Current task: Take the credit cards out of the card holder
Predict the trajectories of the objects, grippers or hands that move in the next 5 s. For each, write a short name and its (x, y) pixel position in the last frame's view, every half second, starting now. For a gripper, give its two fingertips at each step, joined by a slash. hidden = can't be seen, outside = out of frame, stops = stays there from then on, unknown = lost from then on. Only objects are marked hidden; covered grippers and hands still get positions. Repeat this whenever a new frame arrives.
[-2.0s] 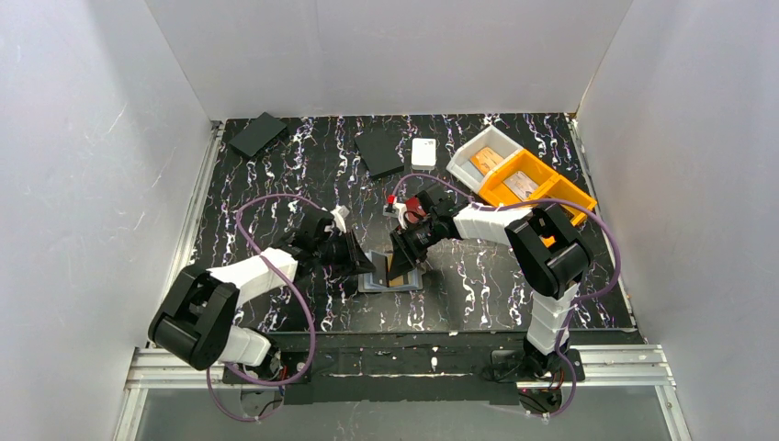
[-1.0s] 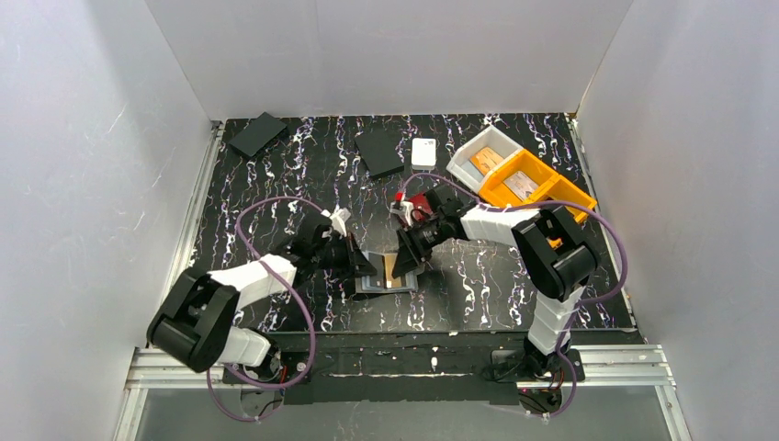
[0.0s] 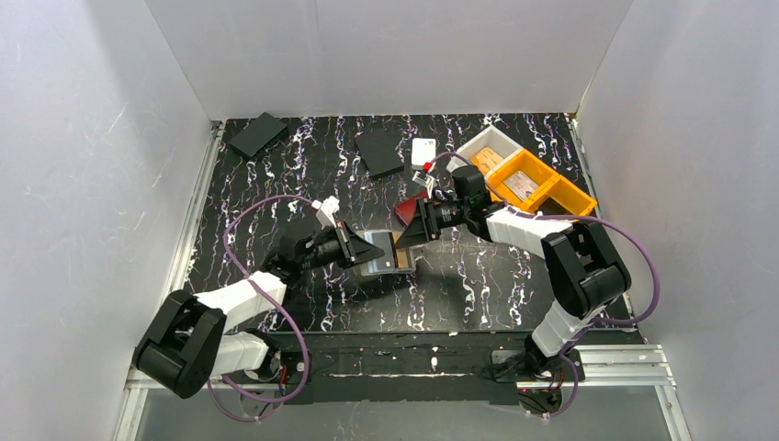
open grey card holder: (387, 252) (390, 247) (393, 244) (389, 247) (381, 256) (375, 266) (373, 273) stops
black credit card: hidden hidden hidden hidden hidden (419, 232) (458, 211) (513, 209) (550, 208) stops
robot's left gripper: (383, 251)/(384, 251) (386, 246)/(386, 246) (386, 244)/(387, 244) (384, 243)/(384, 242) (378, 241)/(378, 241) (370, 266)/(370, 265) (360, 280)/(360, 279) stops
robot's right gripper: (395, 245)/(398, 244) (393, 246)/(394, 246) (396, 243)/(396, 243) (396, 242)/(396, 242) (405, 241)/(405, 241) (420, 236)/(420, 236) (471, 199)/(471, 199) (547, 177)/(547, 177) (555, 207)/(555, 207) (553, 218)/(553, 218) (554, 218)/(554, 218)

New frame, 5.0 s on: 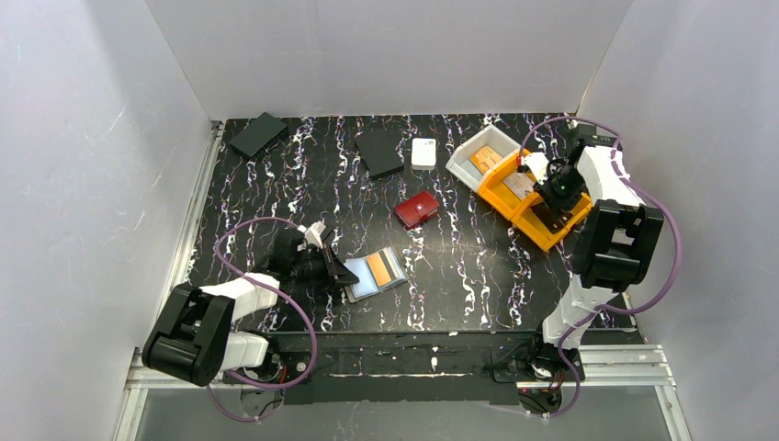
black credit card: (549, 212) (550, 213) (550, 213) (550, 214) (549, 216) (543, 202) (522, 193) (475, 194) (474, 193) (476, 193) (452, 227)
robot's left gripper: (357, 279)/(358, 279) (357, 280)/(358, 279) (357, 279)/(359, 278) (358, 277)/(359, 276) (358, 277)/(359, 276) (351, 272)/(357, 268) (322, 265)/(345, 256) (399, 242)/(416, 245) (447, 215)/(459, 213) (470, 209)/(470, 208) (448, 237)/(449, 237)
robot's right gripper: (554, 218)/(554, 218) (562, 207)/(562, 207) (558, 216)/(558, 216) (550, 224)/(550, 224) (555, 222)/(555, 222) (560, 206)/(560, 206) (526, 193)/(526, 193) (481, 201)/(481, 201) (481, 199)/(481, 199) (481, 202)/(481, 202) (489, 197)/(498, 182)

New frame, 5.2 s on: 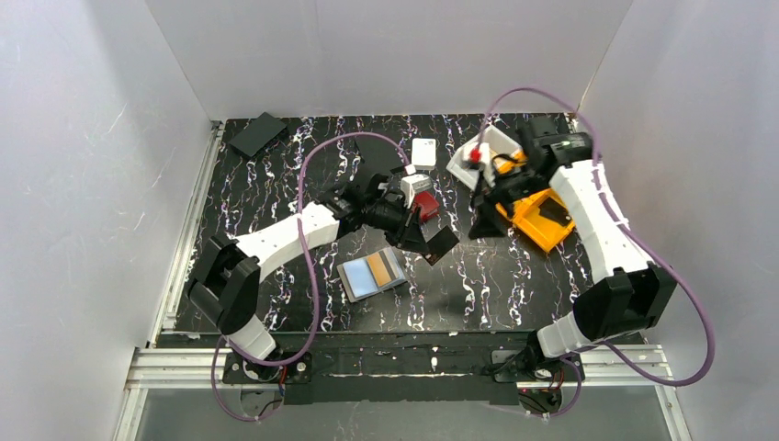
black credit card: (441, 245) (437, 251) (432, 257) (439, 231) (440, 209) (437, 209) (432, 233) (433, 240) (439, 236) (446, 231) (532, 205)
robot's left gripper: (429, 251)/(429, 252) (412, 268)/(412, 268) (417, 264)/(418, 264) (384, 233)/(400, 247) (416, 218)/(428, 218) (443, 197)/(443, 197) (435, 224)/(435, 225) (423, 255)/(423, 256) (429, 244)/(429, 244) (402, 232)/(419, 247) (335, 230)/(361, 244)
robot's right gripper: (468, 236)/(470, 206) (448, 258)/(443, 232) (435, 255)/(435, 255) (452, 226)/(452, 226) (449, 201)/(449, 201) (452, 197)/(452, 197) (454, 205)/(461, 192) (440, 246)/(440, 225) (433, 252)/(433, 244) (449, 236)/(449, 236) (558, 209)/(558, 209)

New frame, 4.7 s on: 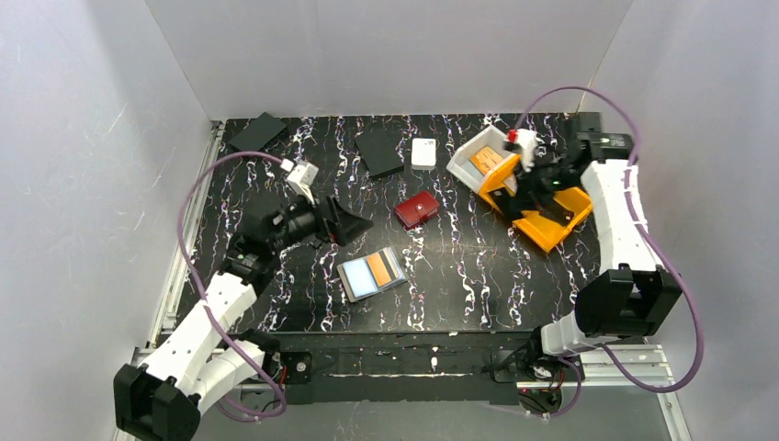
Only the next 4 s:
black credit card: (506, 203) (549, 205) (555, 208) (551, 213) (548, 219) (555, 208) (559, 200) hidden hidden
robot's left gripper: (352, 214)/(373, 222) (325, 249)/(353, 263) (320, 247)/(349, 262) (320, 247)/(349, 262) (320, 247)/(349, 262) (319, 247)/(348, 262) (319, 247)/(348, 262) (320, 248)/(349, 262) (339, 255)/(364, 260)
robot's right gripper: (508, 208)/(508, 208) (563, 204)/(563, 204) (561, 205)/(561, 205) (550, 220)/(550, 220) (550, 225)/(550, 225) (562, 211)/(562, 211) (564, 203)/(564, 203) (571, 187)/(581, 180) (528, 190)/(543, 177)

